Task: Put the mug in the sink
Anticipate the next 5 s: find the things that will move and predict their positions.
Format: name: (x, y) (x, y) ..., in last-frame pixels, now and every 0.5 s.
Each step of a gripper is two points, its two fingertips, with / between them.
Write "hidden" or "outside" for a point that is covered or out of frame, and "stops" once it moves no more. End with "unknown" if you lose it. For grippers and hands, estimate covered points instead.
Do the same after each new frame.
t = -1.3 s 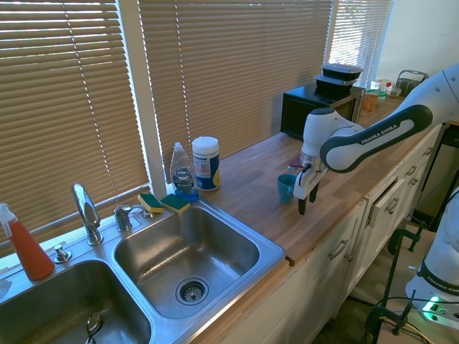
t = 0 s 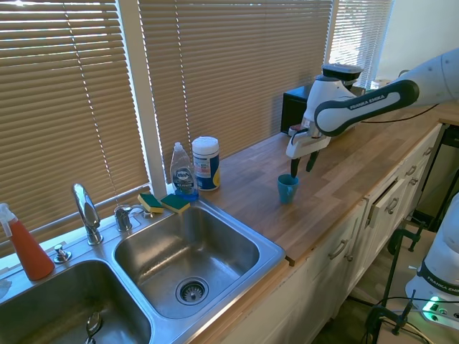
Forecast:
teal mug: (288, 188) (288, 188) (288, 188) (287, 188) (287, 187) (279, 184) (271, 181) (259, 182) (228, 196) (200, 213) (182, 248)
gripper: (306, 173)/(292, 179) (300, 177)/(285, 182) (296, 187)/(281, 192) (294, 186)/(284, 190) (290, 188)/(286, 189) (287, 188)/(286, 188) (279, 182)/(279, 182) (264, 182)/(264, 183) (227, 197)/(227, 197) (206, 209)/(206, 209) (186, 249)/(185, 249)

